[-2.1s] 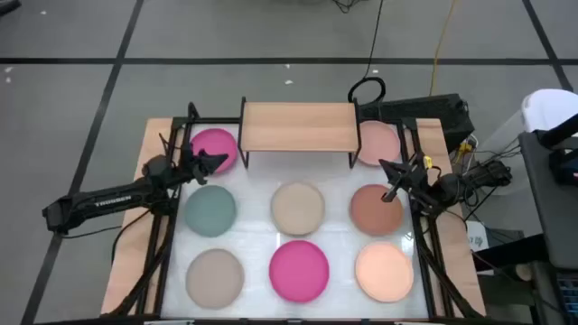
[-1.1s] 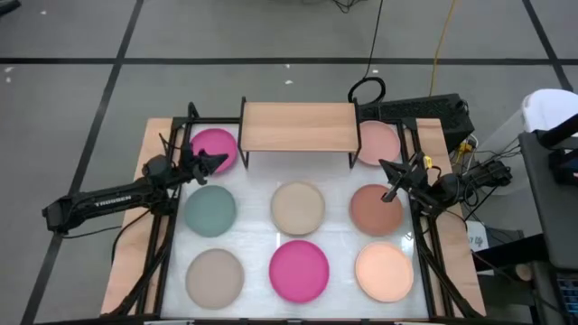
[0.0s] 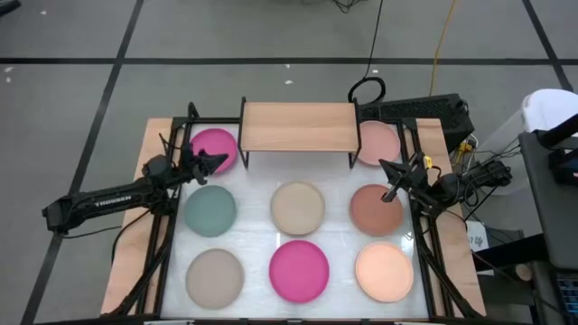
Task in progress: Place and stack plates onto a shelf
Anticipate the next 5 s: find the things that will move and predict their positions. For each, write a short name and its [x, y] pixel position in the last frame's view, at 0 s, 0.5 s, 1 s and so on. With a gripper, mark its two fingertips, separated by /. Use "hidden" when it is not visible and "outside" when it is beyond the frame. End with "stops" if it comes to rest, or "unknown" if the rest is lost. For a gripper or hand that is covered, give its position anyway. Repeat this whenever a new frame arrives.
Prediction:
robot's right gripper: [378, 162]/[378, 162] [378, 162]/[378, 162] [379, 162]/[379, 162] [379, 162]/[379, 162] [379, 162]/[379, 162] [382, 159]/[382, 159] [388, 150]/[388, 150] [377, 163]/[377, 163] [366, 175]/[366, 175] [359, 188]/[359, 188] [358, 208]/[360, 200]

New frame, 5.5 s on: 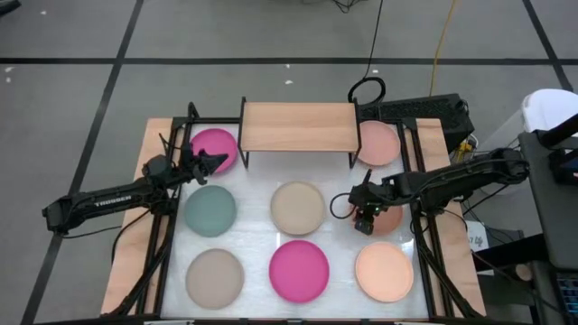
terracotta plate: [376, 209] [376, 209] [377, 208] [368, 203] [358, 199] [348, 184] [337, 162] [326, 139] [326, 126] [326, 115] [326, 120]
robot's right gripper: [353, 220]/[355, 212] [353, 219]/[355, 212] [353, 222]/[355, 215] [352, 218]/[352, 218] [350, 218]/[350, 218] [344, 214]/[344, 214] [336, 202]/[336, 202] [325, 163]/[325, 163] [318, 140]/[318, 140] [319, 137]/[319, 137] [318, 142]/[318, 141]

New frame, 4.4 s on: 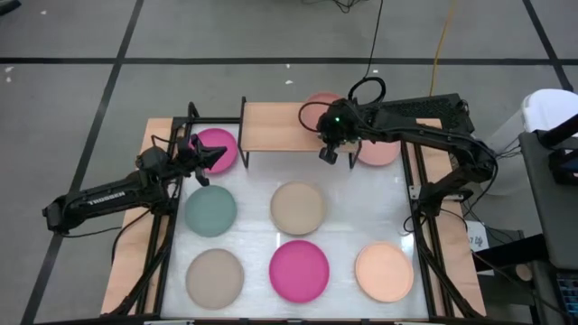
teal plate: [210, 210] [210, 210] [210, 210] [210, 210] [210, 210] [210, 210] [210, 210] [210, 210] [213, 209] [225, 212] [260, 208]
robot's left gripper: [227, 149]/[227, 149] [227, 149]/[227, 149] [227, 149]/[227, 149] [229, 151]/[229, 152] [226, 157]/[226, 157] [216, 190]/[216, 190] [223, 215]/[224, 221] [222, 221]/[226, 231] [221, 223]/[223, 229] [223, 230]/[223, 231] [246, 236]/[245, 237]
robot's right gripper: [319, 137]/[319, 137] [319, 142]/[319, 141] [314, 144]/[316, 136] [330, 149]/[332, 139] [334, 166]/[335, 156] [335, 167]/[335, 157] [335, 176]/[335, 166] stops

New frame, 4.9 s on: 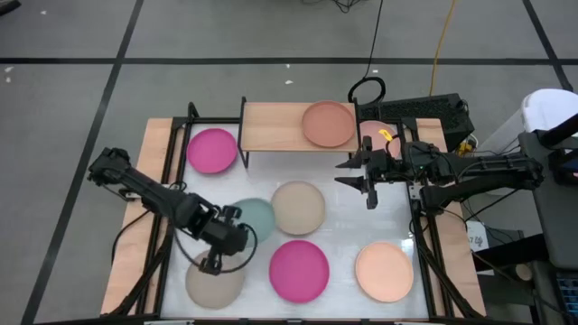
teal plate: [249, 222] [289, 169] [311, 134] [330, 116] [335, 112] [331, 115] [329, 118] stops
robot's left gripper: [236, 246]/[236, 247] [272, 191]/[272, 192] [295, 148]/[295, 149] [310, 131]/[310, 132] [314, 132]/[313, 133] [315, 127]/[312, 132] [308, 131]/[303, 139] [261, 122]/[260, 136] [234, 141]/[234, 155] [246, 159]/[246, 171] [245, 158]/[246, 170]
robot's right gripper: [336, 178]/[335, 168] [343, 167]/[342, 156] [363, 158]/[363, 146] [361, 158]/[361, 146] [358, 161]/[359, 149] [358, 161]/[358, 149] [358, 161]/[358, 149] [356, 160]/[357, 148] [352, 167]/[352, 157] [348, 176]/[348, 166] [347, 179]/[347, 169]

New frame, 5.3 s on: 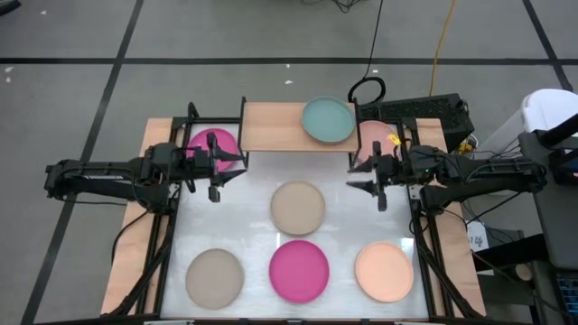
robot's right gripper: [347, 185]/[347, 176] [377, 220]/[368, 212] [358, 133]/[365, 127] [339, 186]/[339, 176] [329, 206]/[326, 197] [327, 215]/[324, 208] [321, 219]/[317, 213] [319, 219]/[319, 218] [315, 220]/[315, 220] [315, 224]/[312, 216] [317, 225]/[313, 217]

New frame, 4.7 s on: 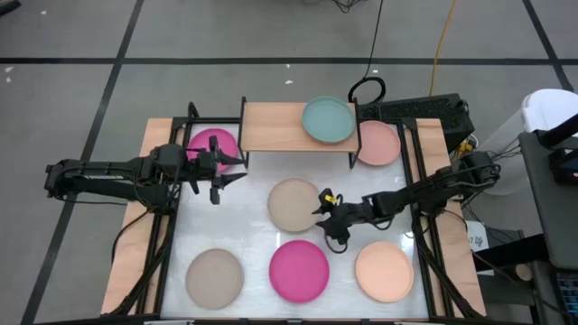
beige plate: [294, 205] [294, 205] [297, 198] [298, 194] [303, 172] [312, 123] [285, 106] [276, 108] [294, 105] [322, 107] [327, 115]
robot's right gripper: [315, 224]/[311, 214] [318, 222]/[313, 214] [317, 221]/[313, 214] [313, 219]/[313, 219] [317, 203]/[317, 203] [318, 156]/[318, 156] [291, 135]/[291, 135] [277, 141]/[277, 141] [299, 129]/[299, 129] [331, 132]/[331, 132] [331, 140]/[331, 140]

